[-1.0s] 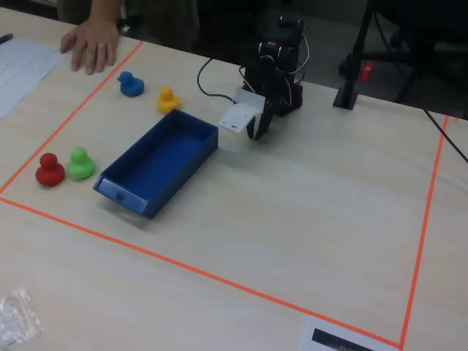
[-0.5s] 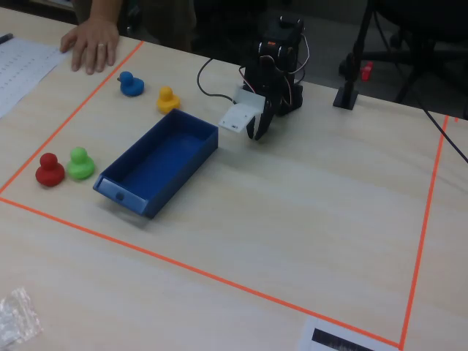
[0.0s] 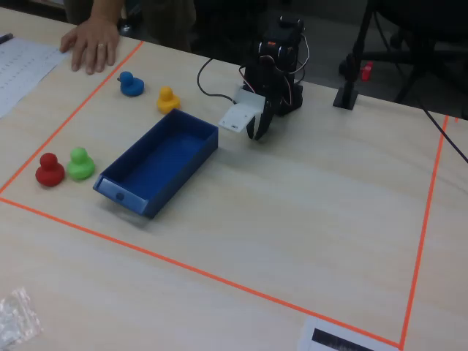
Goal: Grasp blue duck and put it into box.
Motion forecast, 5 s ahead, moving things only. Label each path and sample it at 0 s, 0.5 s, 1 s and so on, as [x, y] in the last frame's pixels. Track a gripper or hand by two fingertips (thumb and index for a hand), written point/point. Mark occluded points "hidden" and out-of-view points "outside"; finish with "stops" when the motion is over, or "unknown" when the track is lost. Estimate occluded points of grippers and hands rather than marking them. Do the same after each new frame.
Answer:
second person's hand: outside outside outside outside outside outside outside outside [456, 89]/[464, 99] [455, 111]/[463, 123] outside
gripper: [253, 140]/[254, 140] [253, 140]/[254, 140] [253, 140]/[254, 140] [253, 140]/[254, 140] [253, 140]/[253, 140] [221, 124]/[230, 130] [127, 29]/[122, 44] [117, 43]/[105, 60] [117, 54]/[103, 71] [124, 69]/[112, 87] [128, 80]/[126, 83]

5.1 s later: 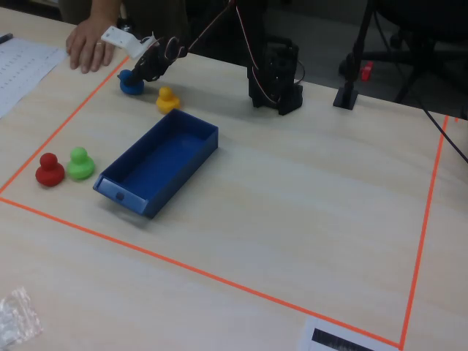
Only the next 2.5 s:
blue rubber duck: [131, 83] [172, 97] [186, 131] [171, 150] [173, 159] [173, 159]
human hand with ring on the right: [68, 53]/[73, 68] [96, 4]/[101, 18] [159, 11]/[171, 22] [161, 11]/[173, 20] [160, 10]/[173, 19] [156, 12]/[169, 21]
human hand on the left: outside outside [41, 8]/[42, 18] [51, 7]/[54, 14] [55, 6]/[59, 13] [53, 6]/[57, 13]
gripper: [126, 80]/[124, 82] [167, 100]/[167, 101] [165, 135]/[165, 137] [166, 134]/[166, 149] [247, 129]/[247, 129] [253, 140]/[253, 140]

